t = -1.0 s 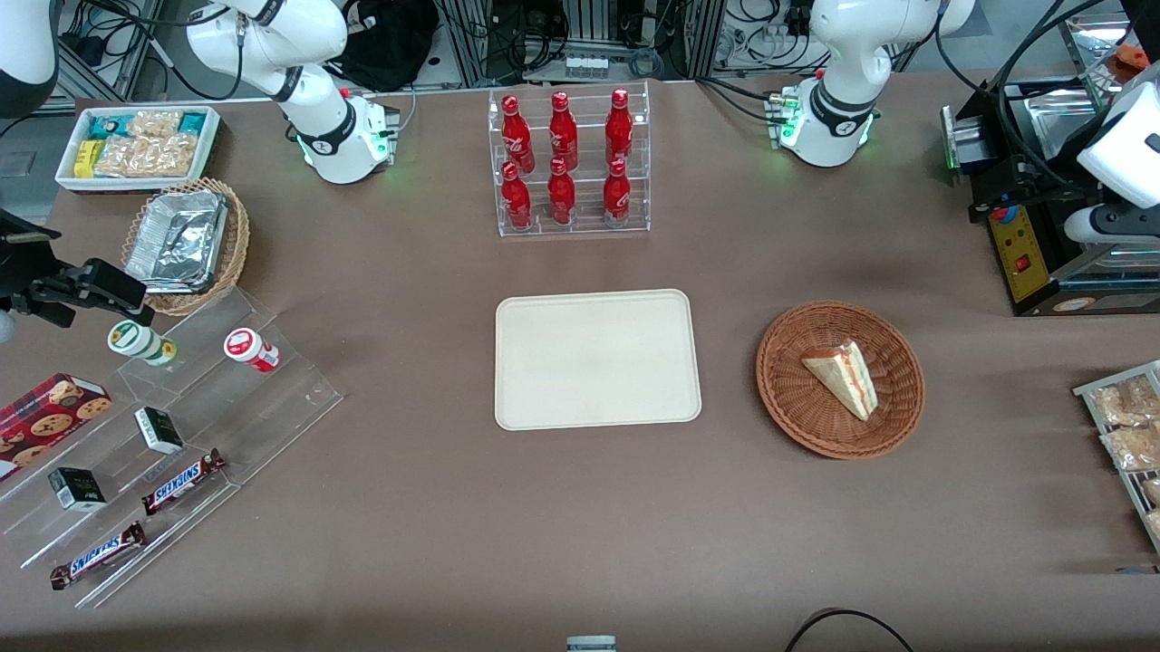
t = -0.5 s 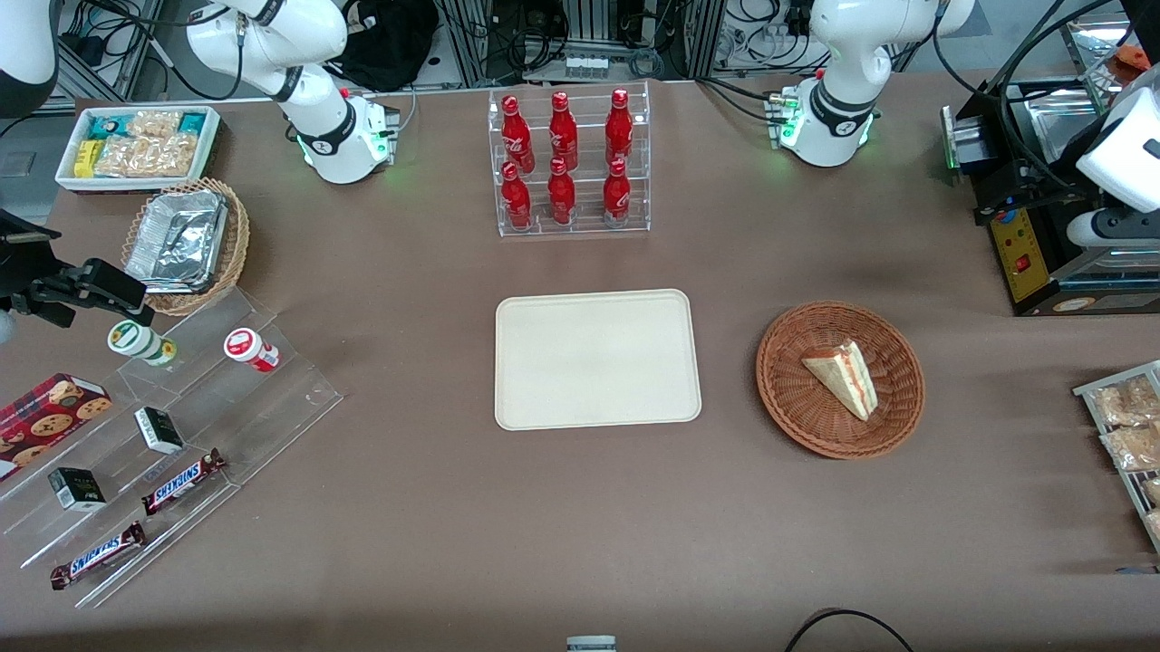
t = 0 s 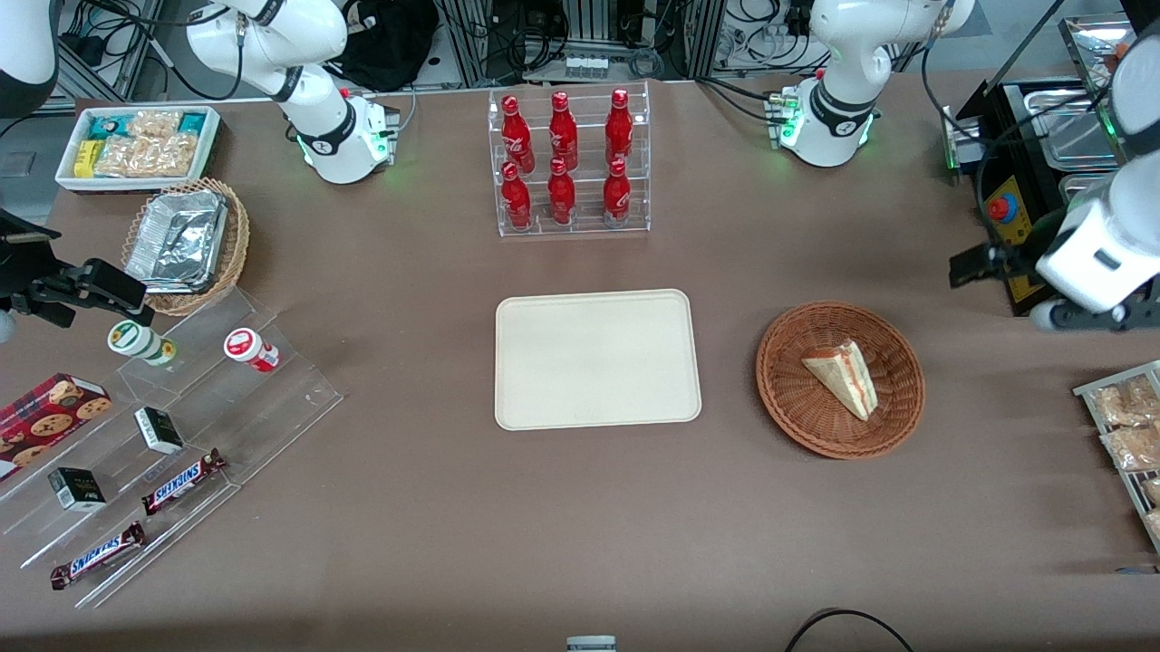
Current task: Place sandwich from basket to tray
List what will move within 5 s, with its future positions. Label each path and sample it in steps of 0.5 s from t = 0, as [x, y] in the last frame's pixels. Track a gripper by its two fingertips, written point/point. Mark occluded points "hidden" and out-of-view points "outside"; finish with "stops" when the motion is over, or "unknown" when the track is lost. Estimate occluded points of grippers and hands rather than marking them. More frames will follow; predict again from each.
triangular sandwich: [843, 379] [843, 379] [843, 379] [843, 379] [843, 379] [844, 382] [828, 382] [780, 364] [688, 349] [618, 339] [596, 332]
gripper: [956, 278]/[1027, 276] [929, 328]/[994, 322] [871, 372]/[918, 351] [842, 363]/[880, 335] [831, 364]/[867, 338] [835, 371]/[851, 360] [854, 365]/[862, 360] [796, 341]/[805, 337] [678, 318]/[687, 317] [612, 314]/[620, 313] [594, 307]/[601, 307]

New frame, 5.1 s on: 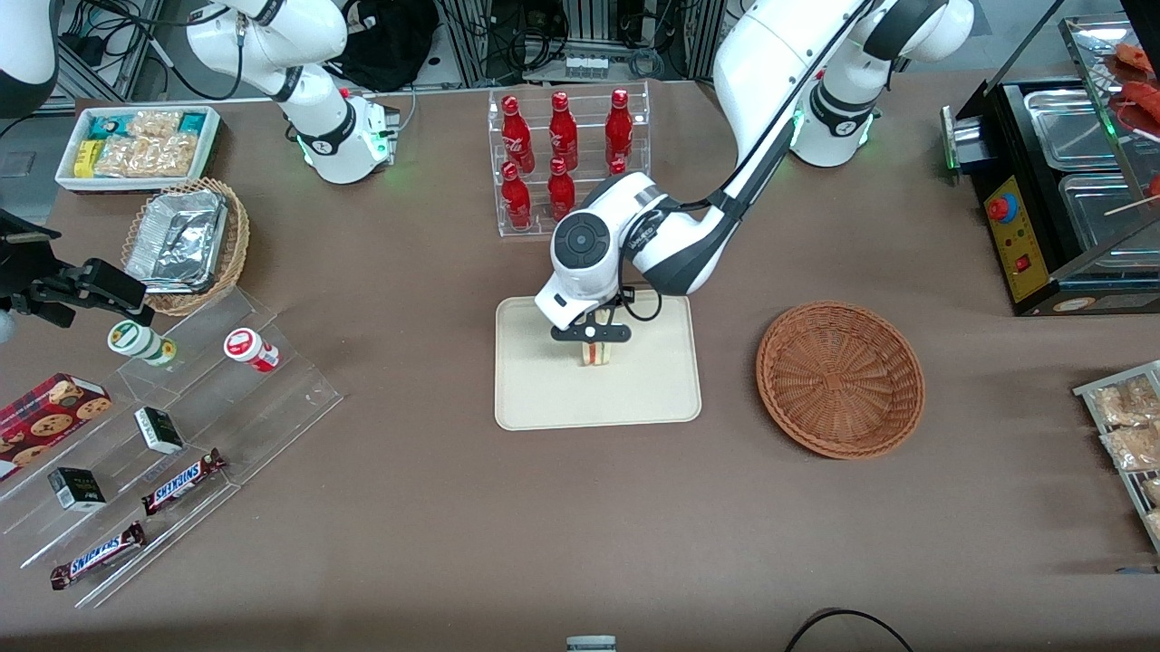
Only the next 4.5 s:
gripper: [594, 308]/[602, 308] [595, 317]/[602, 316] [587, 318]/[608, 317] [592, 304]/[645, 298] [707, 306]/[767, 286] [825, 292]/[890, 271] [943, 261]/[1013, 243] [957, 233]/[1029, 218] [949, 240]/[1024, 231] [964, 233]/[1041, 226]

